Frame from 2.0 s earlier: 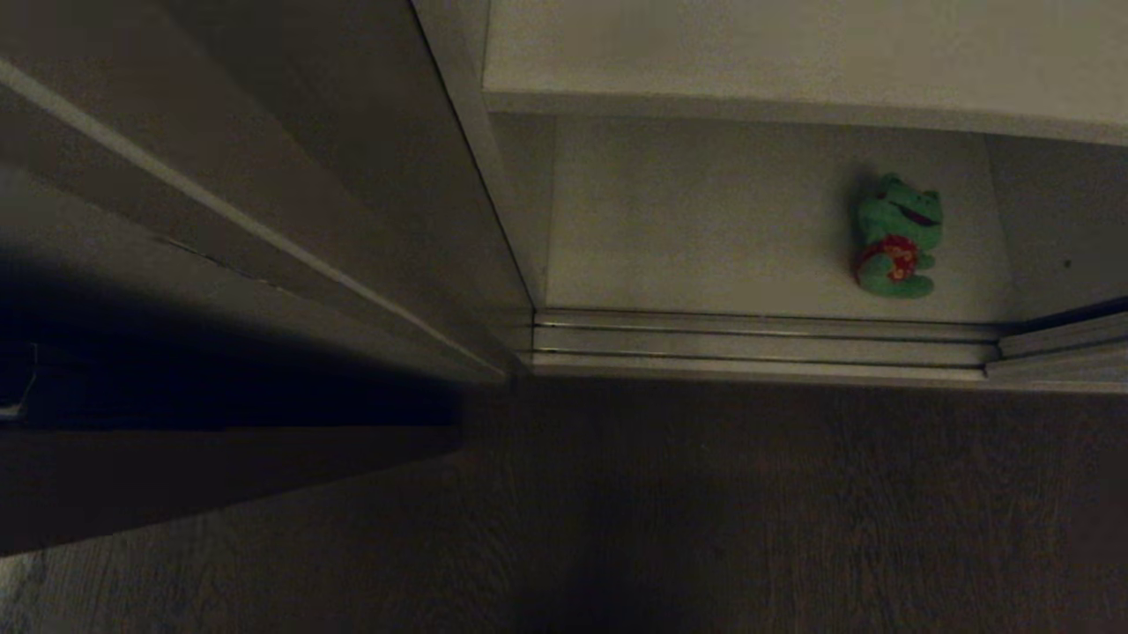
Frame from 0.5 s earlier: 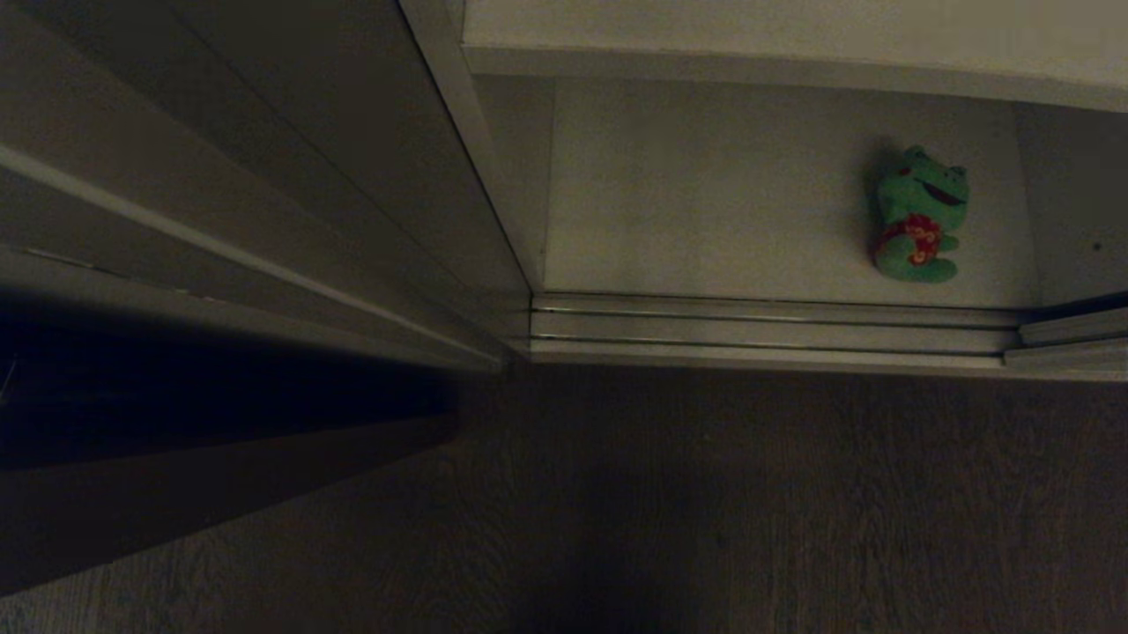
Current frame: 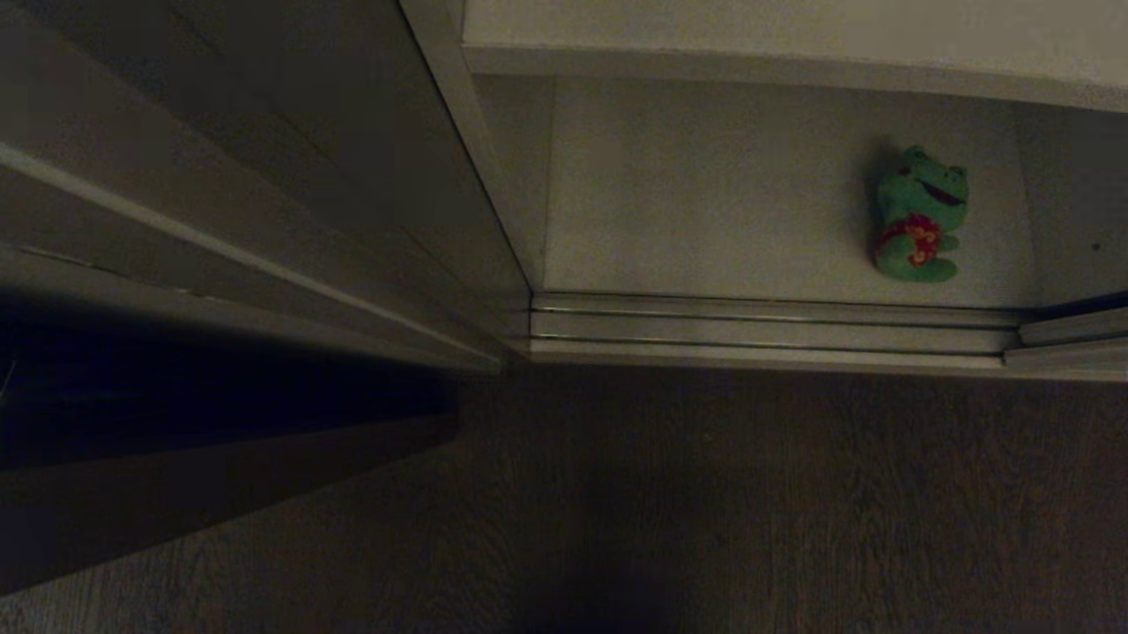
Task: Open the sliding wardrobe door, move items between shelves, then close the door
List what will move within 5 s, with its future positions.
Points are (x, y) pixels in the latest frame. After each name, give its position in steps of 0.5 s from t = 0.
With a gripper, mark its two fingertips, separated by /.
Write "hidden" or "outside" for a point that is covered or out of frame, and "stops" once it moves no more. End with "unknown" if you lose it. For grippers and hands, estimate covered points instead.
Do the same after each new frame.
robot's right gripper: outside outside (1037, 491)/(1039, 491) (963, 402)/(964, 403) (947, 346)/(949, 346) (943, 317)/(962, 317) (919, 283)/(982, 283) (883, 273)/(955, 274) (876, 259)/(951, 259) (888, 257)/(949, 258) (918, 258)/(923, 258)

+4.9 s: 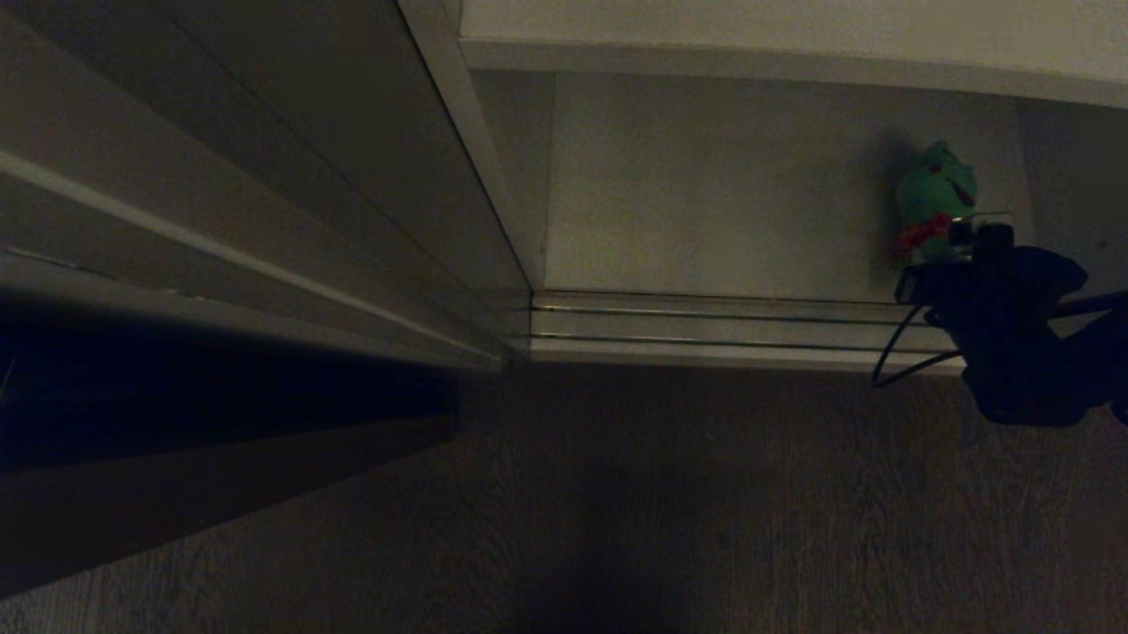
green frog plush toy: (936, 210) (946, 198) (951, 219) (948, 237) (985, 303) (1050, 374) (1081, 474) (1098, 535) (1108, 562) stops
robot's right gripper: (914, 258)/(926, 259) (933, 246)/(938, 246) (943, 262)/(949, 262) (946, 285)/(952, 286) (993, 356)/(1000, 356) (1073, 434)/(1081, 435) outside outside outside stops

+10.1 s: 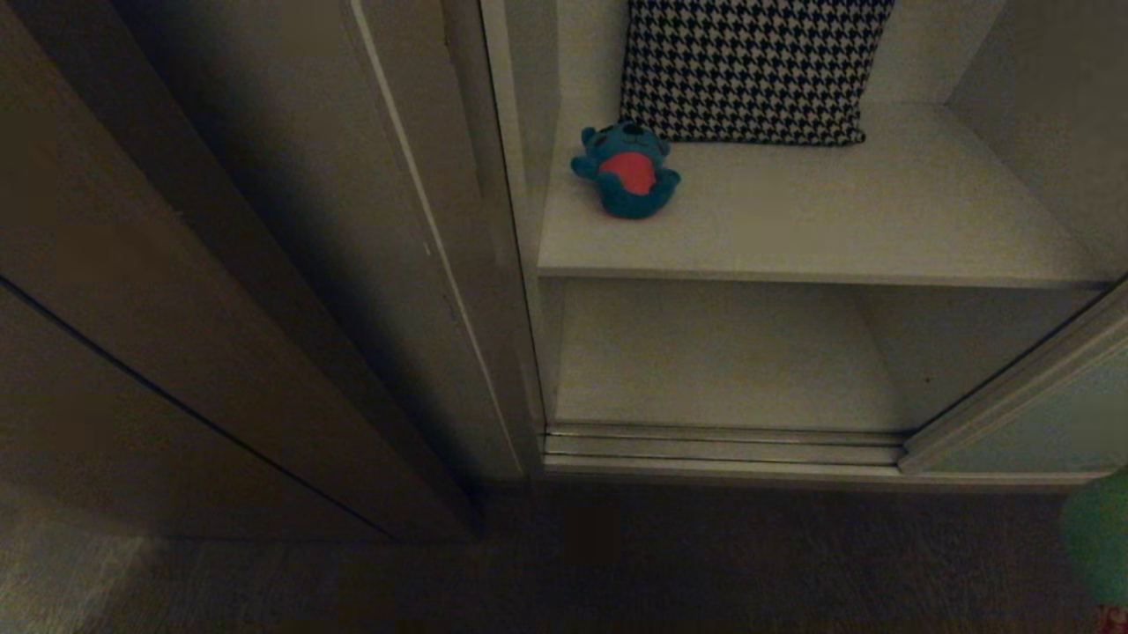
green frog plush toy: (1114, 565) (1114, 562) (1123, 532) hidden (1067, 196) (1016, 191) (966, 186) (954, 173) (934, 171) (913, 173) (904, 178)
robot's right gripper: outside outside outside outside (1072, 236)/(1080, 237) (990, 214)/(997, 214) (955, 223)/(961, 224) (951, 204)/(957, 205) (934, 200)/(942, 200) (895, 201)/(950, 201) (923, 160)/(1009, 157)

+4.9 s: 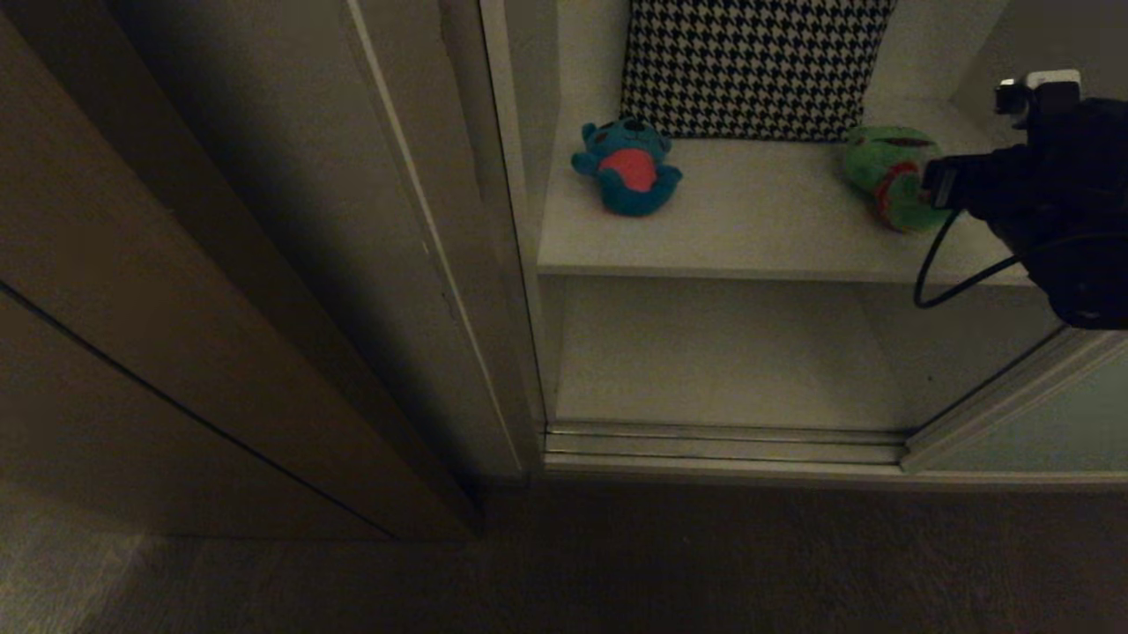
robot's right gripper: (919, 160)/(1001, 159) (996, 165)/(1067, 160) outside outside outside outside outside stops

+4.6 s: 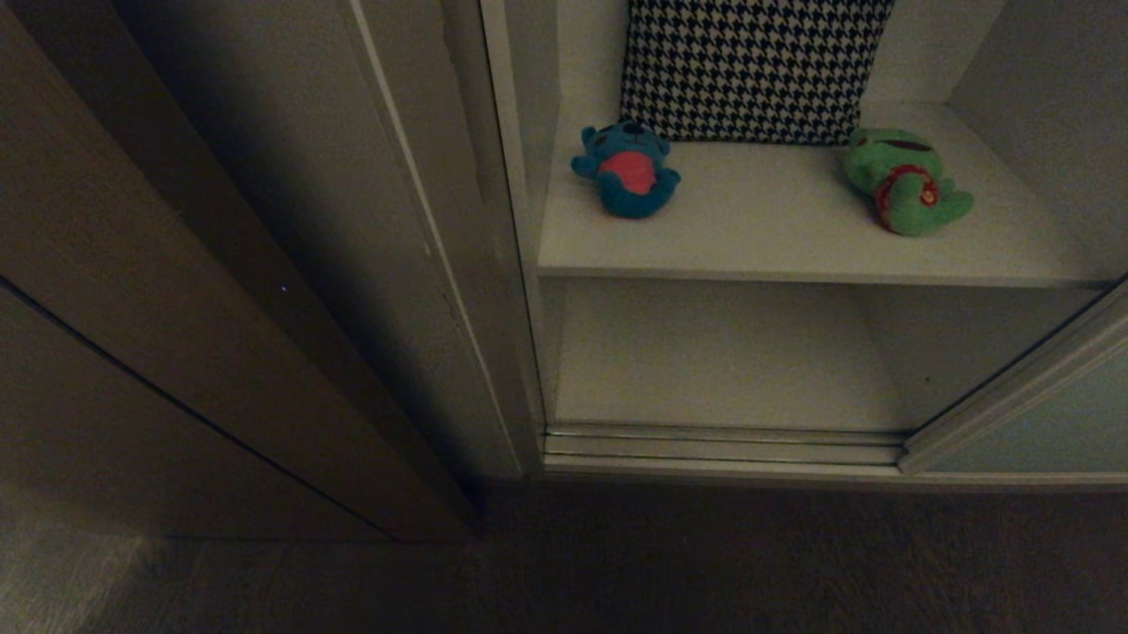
green frog plush toy: (904, 181) (904, 181) (904, 181) (904, 181) (904, 181) (904, 181) (911, 184) (863, 185) (794, 185) (725, 185) (697, 183)

